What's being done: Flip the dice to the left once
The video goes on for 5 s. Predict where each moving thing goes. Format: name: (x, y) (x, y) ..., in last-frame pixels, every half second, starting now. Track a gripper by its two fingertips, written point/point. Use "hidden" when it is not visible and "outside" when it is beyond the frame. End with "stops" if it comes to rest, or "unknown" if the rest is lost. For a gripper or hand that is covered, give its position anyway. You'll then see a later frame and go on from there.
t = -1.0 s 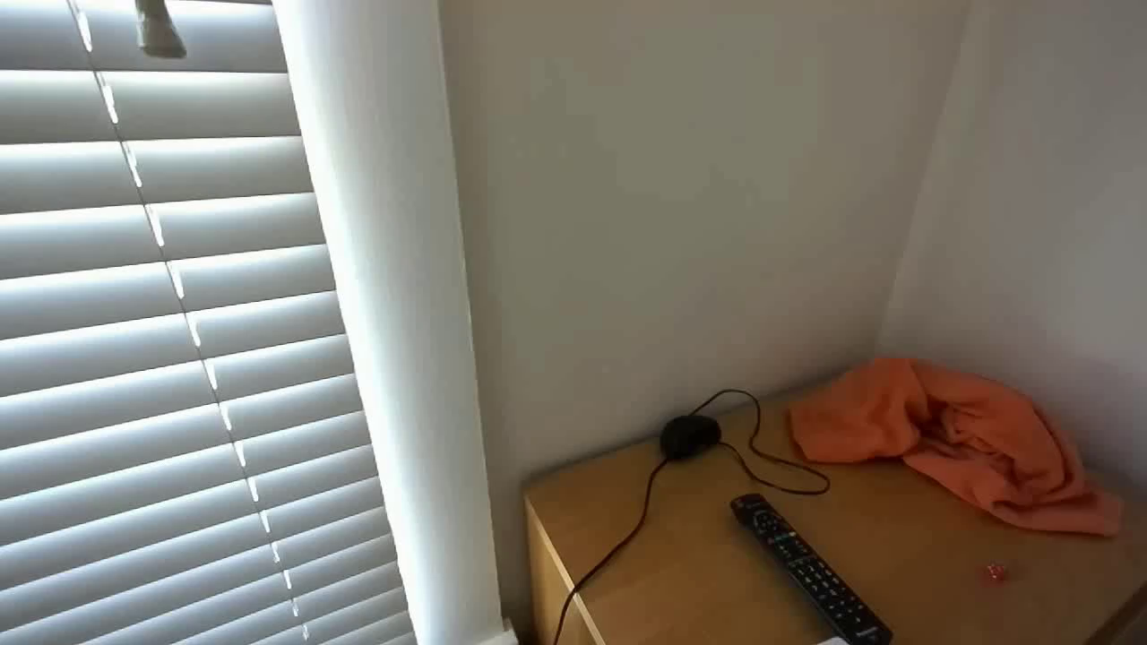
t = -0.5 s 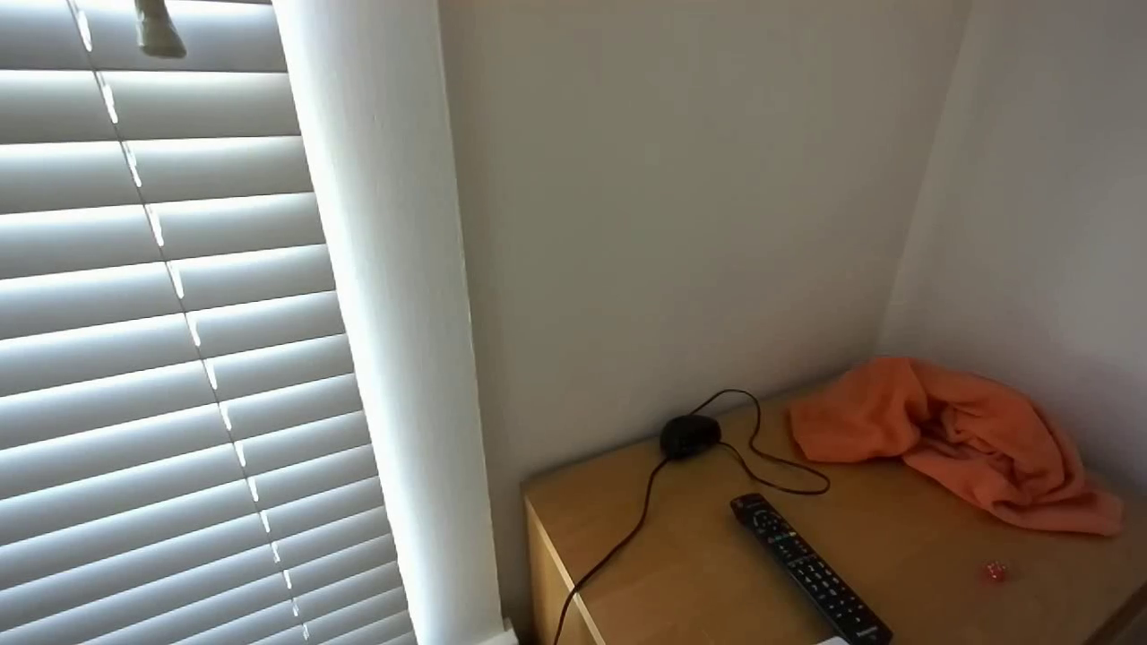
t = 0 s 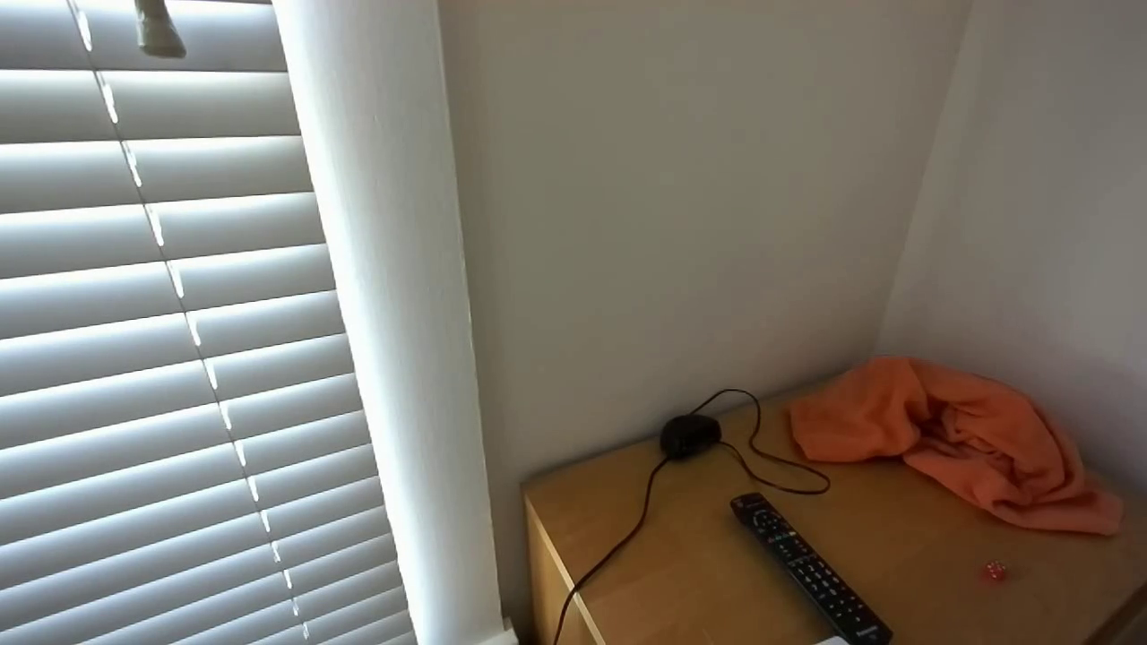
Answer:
small red die: (995, 572) (995, 572) (995, 572) (995, 572) (995, 572) (995, 572) (993, 570) (988, 566) (983, 563) (979, 562) (967, 558)
gripper: outside outside/(1137, 494) outside/(1054, 476) (1143, 557)/(1042, 490) (1098, 581)/(1006, 517) (1057, 590)/(974, 528) (1022, 586)/(970, 546) (998, 569)/(981, 556) (1017, 580)/(964, 540) (992, 570)/(976, 558) (968, 564)/(953, 552)

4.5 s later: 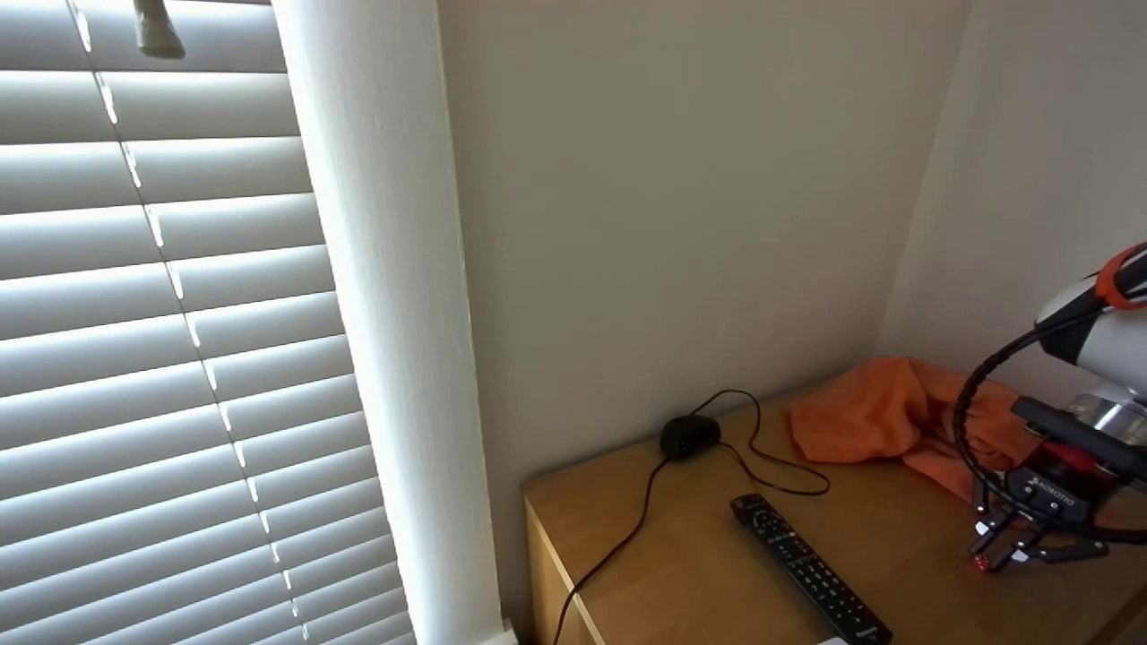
small red die: (980, 563) (968, 558) (955, 554) (945, 549) (949, 545) (953, 540) stops
gripper: (992, 570)/(977, 558) (970, 565)/(955, 554) (953, 545)/(938, 535) (957, 544)/(941, 535) (955, 536)/(940, 527) (969, 538)/(952, 530) (985, 549)/(931, 523) (1006, 542)/(924, 503) (1024, 536)/(938, 499) (1029, 535)/(941, 498) (1028, 510)/(941, 475)

